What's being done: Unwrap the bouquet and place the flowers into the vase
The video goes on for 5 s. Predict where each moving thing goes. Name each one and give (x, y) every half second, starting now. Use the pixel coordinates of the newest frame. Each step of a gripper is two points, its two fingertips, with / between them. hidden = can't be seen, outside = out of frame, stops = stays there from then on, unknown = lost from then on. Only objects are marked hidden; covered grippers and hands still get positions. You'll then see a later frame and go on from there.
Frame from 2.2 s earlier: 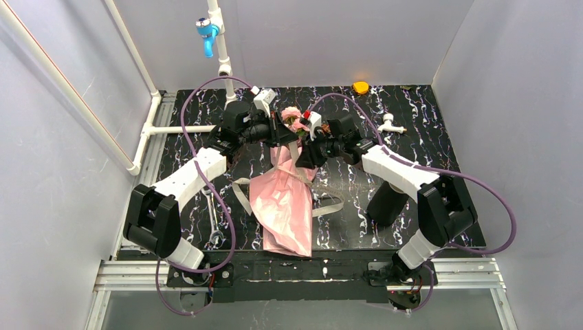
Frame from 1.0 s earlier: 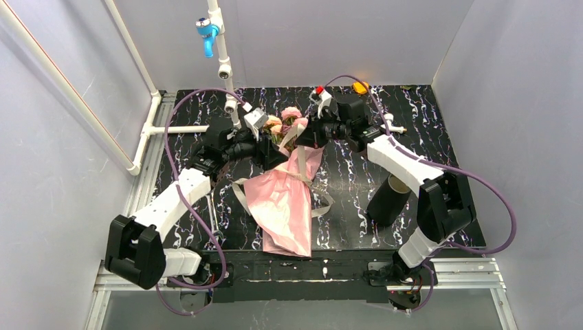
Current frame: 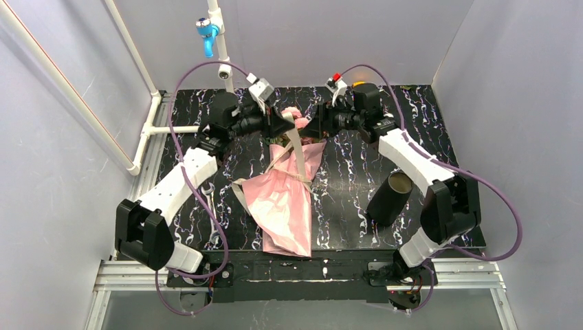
cream ribbon: (287, 159) (276, 127) (273, 123) (268, 122) (262, 132) (267, 132) (261, 122) (263, 116) (236, 98) (192, 100) (177, 134)
robot's left gripper: (295, 125)/(295, 125) (278, 72)/(278, 72) (273, 59)/(273, 59) (261, 61)/(261, 61) (224, 115)/(232, 115) (232, 121)/(247, 131) (262, 106)/(276, 121) (272, 88)/(272, 89) (217, 44)/(217, 44) (157, 46)/(157, 46) (181, 138)/(181, 138)
robot's right gripper: (299, 133)/(311, 128) (302, 149)/(314, 141) (274, 164)/(283, 153) (265, 155)/(265, 155) (254, 115)/(254, 115) (254, 64)/(254, 64) (248, 46)/(248, 46) (249, 35)/(249, 35) (258, 54)/(270, 42) (257, 84)/(271, 70) (267, 118)/(279, 102)

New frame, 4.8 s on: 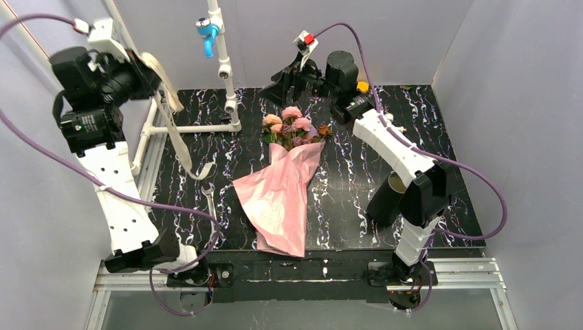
cream ribbon: (171, 114) (183, 158) (193, 196) stops
pink and purple wrapping paper: (281, 198) (281, 198) (281, 198) (281, 197) (292, 174) (294, 172) (295, 170) stops
dusty mauve rose stem: (293, 164) (293, 164) (293, 164) (292, 162) (292, 142) stops
light pink flower stem: (291, 150) (291, 150) (291, 150) (291, 150) (288, 132) stops
peach flower stem: (278, 151) (278, 151) (278, 151) (278, 151) (276, 135) stops
rust orange flower stem: (308, 157) hidden hidden hidden hidden hidden (302, 133) stops
robot's left gripper: (161, 72)/(161, 72) (182, 148)/(183, 148) (206, 162)/(223, 174) (248, 184)/(257, 193) (263, 178)/(263, 178) (270, 152)/(270, 152) (264, 143)/(277, 150) (265, 162)/(271, 164) (294, 147)/(294, 147) (240, 153)/(259, 153) (257, 165)/(263, 162)
robot's right gripper: (258, 92)/(271, 77) (273, 128)/(284, 110) (297, 151)/(306, 134) (305, 174)/(313, 162) (304, 170)/(313, 162) (307, 140)/(319, 131) (296, 120)/(314, 109) (297, 112)/(317, 97) (319, 102)/(341, 90) (317, 114)/(336, 101) (317, 118)/(335, 104)

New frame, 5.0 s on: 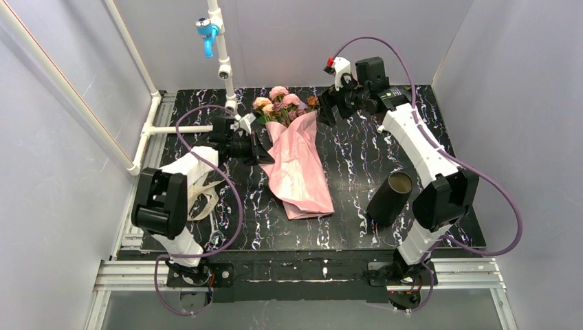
pink and purple wrapping paper: (297, 168) (300, 166) (323, 168) (334, 166) (335, 166) (335, 165) (333, 161) (331, 154) (325, 156) (311, 161) (305, 160)
dusty mauve rose stem: (295, 139) hidden hidden hidden hidden hidden hidden (308, 134) stops
robot's left gripper: (275, 162)/(275, 162) (326, 129)/(326, 129) (336, 136)/(345, 142) (317, 118)/(333, 130) (314, 134)/(329, 143) (320, 144)/(325, 146) (318, 139)/(318, 139) (283, 145)/(283, 145) (242, 184)/(242, 184) (220, 178)/(220, 178) (241, 142)/(253, 160)
robot's right gripper: (319, 119)/(338, 105) (336, 108)/(359, 95) (354, 100)/(379, 87) (352, 114)/(372, 98) (361, 122)/(380, 109) (359, 136)/(375, 129) (363, 133)/(363, 133) (365, 117)/(365, 117) (365, 117)/(365, 117) (362, 137)/(362, 137) (361, 141)/(361, 141)

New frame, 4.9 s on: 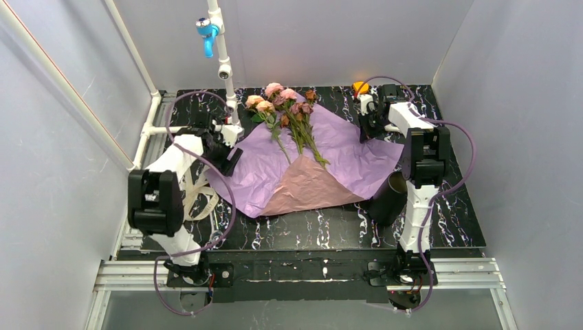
pink and purple wrapping paper: (305, 160) (305, 158) (305, 155) (305, 153) (305, 164) (304, 173) stops
dusty mauve rose stem: (304, 132) (303, 132) (302, 131) (302, 131) (302, 133) (302, 133) (302, 133) (302, 133) (304, 133) (304, 131) (306, 119)
robot's left gripper: (219, 164)/(232, 174) (271, 162)/(276, 181) (270, 189)/(270, 189) (262, 188)/(262, 191) (259, 200)/(252, 220) (282, 187)/(279, 206) (277, 187)/(280, 205) (255, 153)/(272, 167) (246, 144)/(267, 155) (241, 144)/(263, 155) (239, 146)/(262, 157)
robot's right gripper: (362, 140)/(362, 140) (360, 141)/(360, 141) (356, 141)/(356, 141) (354, 136)/(354, 136) (347, 139)/(363, 131) (361, 137)/(372, 127) (372, 149)/(377, 145) (321, 119)/(336, 107) (299, 138)/(313, 126) (303, 141)/(312, 135) (305, 131)/(305, 131)

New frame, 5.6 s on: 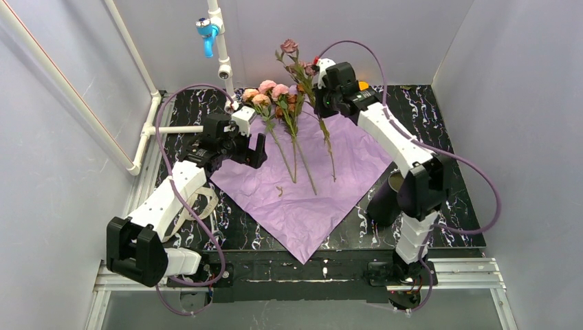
dusty mauve rose stem: (312, 98) (363, 95) (415, 91) (466, 87) (456, 90) (423, 102) (411, 123) (408, 134) (406, 143) (404, 148) (404, 148)
robot's left gripper: (245, 146)/(266, 157) (248, 142)/(268, 156) (244, 145)/(264, 161) (240, 147)/(260, 166) (241, 149)/(260, 168) (243, 149)/(261, 167) (256, 144)/(275, 158) (265, 137)/(286, 143) (278, 125)/(291, 126) (285, 119)/(296, 120) (285, 117)/(290, 117)
robot's right gripper: (317, 110)/(317, 110) (374, 71)/(374, 71) (454, 85)/(454, 85) (455, 119)/(455, 119) (442, 116)/(442, 116) (417, 128)/(417, 128) (406, 149)/(413, 148) (400, 158)/(433, 153) (413, 163)/(452, 153) (416, 153)/(455, 143) (414, 147)/(453, 136)

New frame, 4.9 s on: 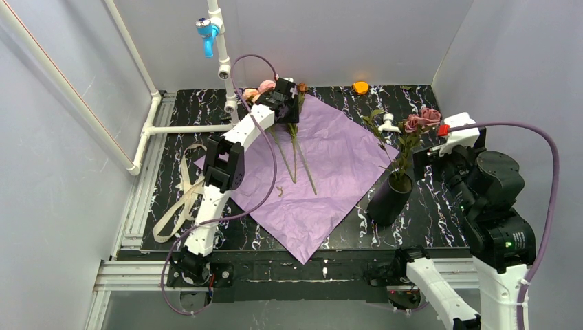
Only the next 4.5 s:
light pink flower stem: (290, 127) (289, 127) (287, 126) (281, 101) (280, 91) (277, 123) (264, 170) (253, 196) (267, 176) (272, 114)
robot's left gripper: (285, 119)/(294, 119) (286, 116)/(290, 116) (289, 116)/(291, 116) (287, 83)/(289, 83) (291, 74)/(292, 74) (288, 124)/(288, 124) (269, 176)/(272, 182) (263, 193)/(265, 201) (282, 160)/(282, 160) (285, 105)/(285, 105)
robot's right gripper: (414, 151)/(453, 140) (415, 145)/(454, 134) (423, 139)/(465, 127) (422, 144)/(463, 134) (417, 139)/(457, 131) (410, 128)/(450, 118) (414, 130)/(455, 121) (417, 133)/(458, 124) (417, 135)/(458, 126) (425, 131)/(467, 126)

